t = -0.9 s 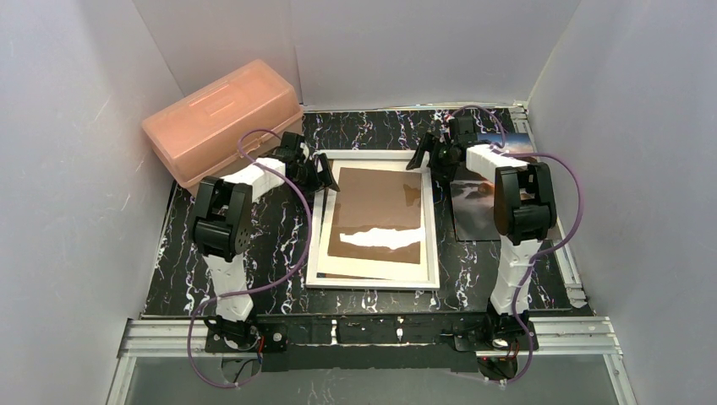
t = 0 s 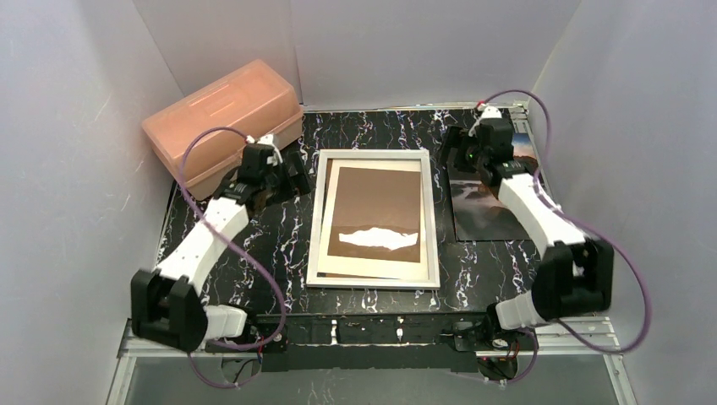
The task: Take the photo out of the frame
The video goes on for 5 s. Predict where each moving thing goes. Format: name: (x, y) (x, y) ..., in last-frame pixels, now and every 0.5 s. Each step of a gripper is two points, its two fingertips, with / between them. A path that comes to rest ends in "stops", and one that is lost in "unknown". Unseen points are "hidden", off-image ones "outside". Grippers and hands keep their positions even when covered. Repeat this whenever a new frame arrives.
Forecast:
sunset landscape photo: (494, 185) (494, 185) (494, 185) (498, 184) (504, 183) (506, 183) (505, 183) (507, 182) (467, 189) (412, 199) (388, 205)
robot's left gripper: (288, 195)/(315, 184) (280, 210)/(308, 199) (280, 216)/(308, 204) (281, 216)/(308, 204) (281, 216)/(308, 204) (281, 216)/(308, 204) (281, 216)/(308, 205) (281, 216)/(308, 205) (282, 216)/(309, 205) (285, 220)/(312, 209) (283, 224)/(310, 212)
robot's right gripper: (435, 154)/(463, 159) (448, 177)/(479, 177) (448, 186)/(474, 181) (448, 192)/(471, 187) (459, 191)/(473, 188) (463, 189)/(473, 187) (457, 198)/(477, 192) (474, 194)/(474, 193) (445, 186)/(445, 186) (371, 205)/(371, 205) (339, 214)/(343, 215)

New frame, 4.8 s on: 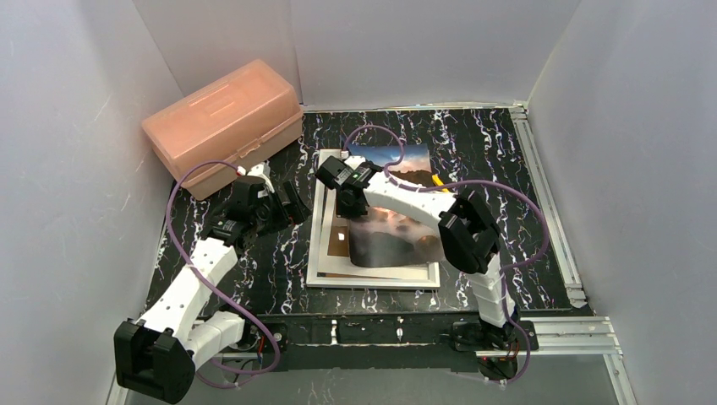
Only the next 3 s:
robot's left gripper: (284, 223)/(310, 211) (283, 224)/(309, 212) (273, 222)/(300, 215) (251, 223)/(281, 213) (241, 217)/(272, 210) (245, 212)/(274, 208) (247, 207)/(276, 203)
robot's right gripper: (350, 216)/(350, 216) (340, 210)/(364, 210) (426, 202)/(458, 200) (469, 202)/(499, 208) stops

